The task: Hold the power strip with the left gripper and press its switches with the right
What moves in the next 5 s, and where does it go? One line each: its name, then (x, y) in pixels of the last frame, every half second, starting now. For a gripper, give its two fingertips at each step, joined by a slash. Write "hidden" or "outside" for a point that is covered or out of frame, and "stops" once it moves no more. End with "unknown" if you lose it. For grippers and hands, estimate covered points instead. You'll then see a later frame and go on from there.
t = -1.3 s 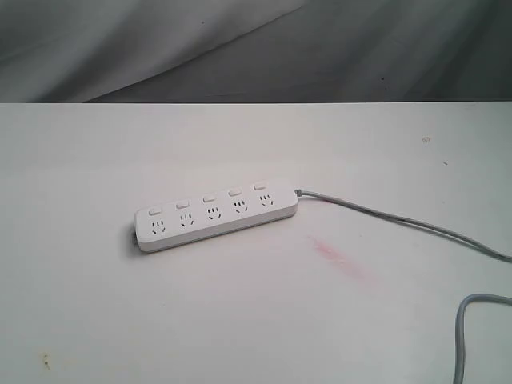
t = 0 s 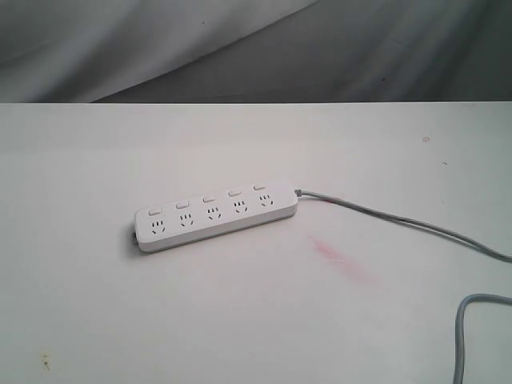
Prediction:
robot's left gripper: outside (107, 167)/(107, 167) (102, 189)/(102, 189) (113, 214)/(118, 222) (110, 218)/(125, 255) (125, 202)/(133, 246) (140, 208)/(145, 251) (142, 213)/(150, 254) (142, 215)/(149, 251) stops

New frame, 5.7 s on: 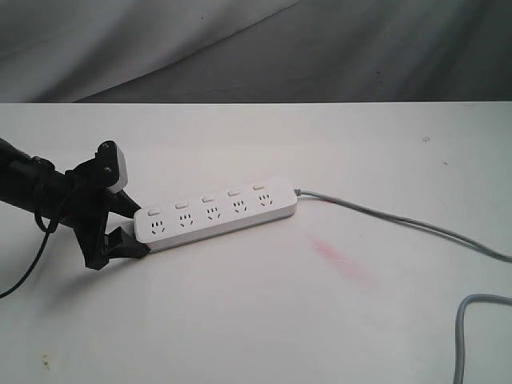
robot's right gripper: outside outside outside (386, 170)/(386, 170) (221, 135)/(221, 135) (160, 167)/(160, 167) (157, 180)/(161, 152) (142, 182)/(149, 150) (141, 199)/(145, 167) (143, 201)/(147, 169) (145, 201)/(149, 170)

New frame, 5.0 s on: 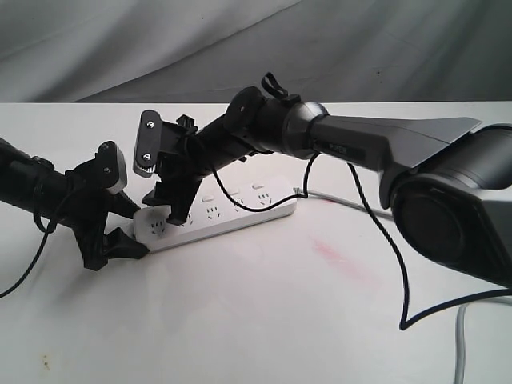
robot's right gripper: (145, 201)/(149, 170) (148, 206)/(152, 175) (151, 212)/(152, 180) (146, 217)/(148, 185) (149, 218)/(152, 187) (152, 221)/(157, 190) (152, 215)/(158, 184) (167, 199)/(170, 168) (178, 195)/(181, 164) (177, 197)/(181, 166) (176, 201)/(180, 171)

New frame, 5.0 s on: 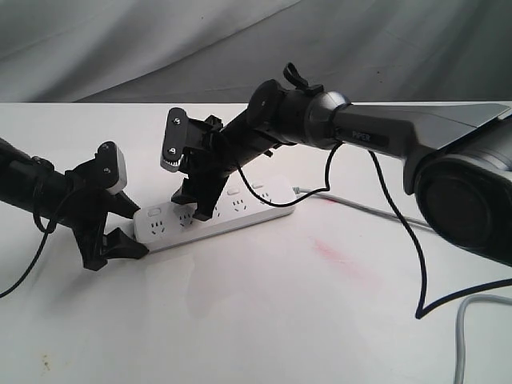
robot's right gripper: (176, 201)/(180, 171) (178, 206)/(182, 175) (178, 208)/(182, 178) (187, 196)/(190, 166) (202, 187)/(207, 158) (202, 193)/(208, 164) (202, 197)/(207, 169) (204, 201)/(208, 173) stops

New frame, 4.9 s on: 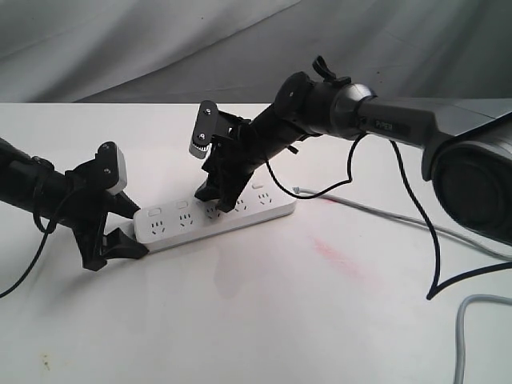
robot's right gripper: (204, 206)/(210, 179) (214, 185)/(217, 156) (231, 183)/(236, 156) (225, 186)/(233, 159) (229, 188)/(235, 161) (231, 196)/(237, 169) (229, 194)/(235, 167) (252, 178)/(258, 151) (253, 179)/(261, 154) (253, 179)/(261, 154) (256, 186)/(263, 160)

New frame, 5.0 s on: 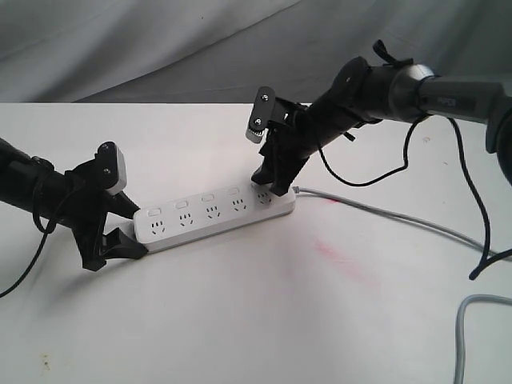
robot's right gripper: (256, 186)/(263, 160) (254, 188)/(263, 163) (255, 171)/(262, 144) (277, 141)/(277, 140) (369, 181)/(369, 181) (458, 157)/(458, 157) outside outside outside outside outside

